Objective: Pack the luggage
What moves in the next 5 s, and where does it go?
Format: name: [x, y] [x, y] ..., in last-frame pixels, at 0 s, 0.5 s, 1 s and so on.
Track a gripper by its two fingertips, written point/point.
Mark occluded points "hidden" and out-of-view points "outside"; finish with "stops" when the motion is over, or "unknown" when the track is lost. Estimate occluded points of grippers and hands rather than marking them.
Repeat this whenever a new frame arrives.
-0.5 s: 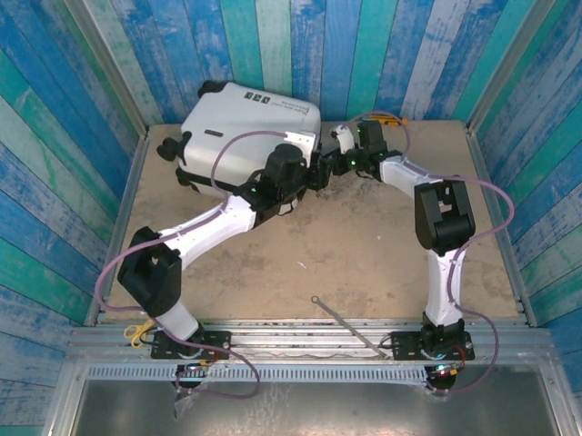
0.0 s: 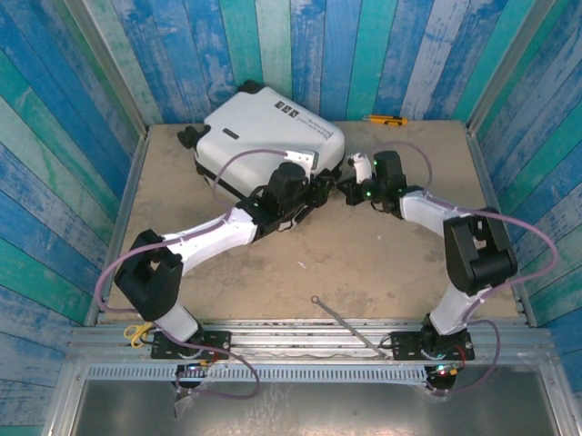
white hard-shell suitcase: [266, 150] [268, 155] [269, 160] [270, 164] [270, 160] [270, 157] stops
robot's left gripper: [313, 176]/[330, 180] [268, 233]/[282, 228] [280, 266]/[290, 246] [313, 238]/[312, 221] [318, 215]/[315, 208] [286, 220]/[286, 220] [288, 231]/[287, 215] [303, 212]/[301, 198] [296, 232]/[298, 216] [302, 219]/[301, 207] [297, 213]/[296, 209]
robot's right gripper: [338, 186]/[338, 186] [330, 213]/[330, 213] [329, 212]/[329, 212] [330, 211]/[330, 211] [333, 204]/[333, 204] [325, 207]/[325, 207] stops

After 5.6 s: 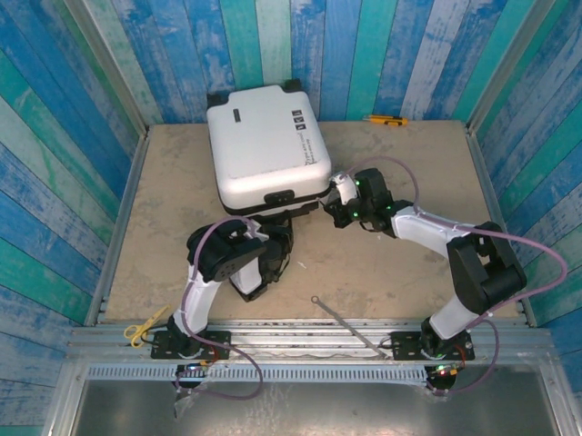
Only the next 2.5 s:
white hard-shell suitcase: [268, 151] [257, 155] [245, 160] [233, 164] [231, 165] [236, 160]
robot's left gripper: [286, 217]/[285, 214] [254, 226]/[253, 223] [210, 233]/[210, 228] [200, 245]/[213, 222] [157, 237]/[183, 218] [162, 219]/[192, 209]
robot's right gripper: [327, 208]/[327, 208] [325, 204]/[325, 204] [324, 201]/[329, 198] [336, 197]/[363, 186] [381, 202]/[413, 194] [381, 197]/[412, 189]

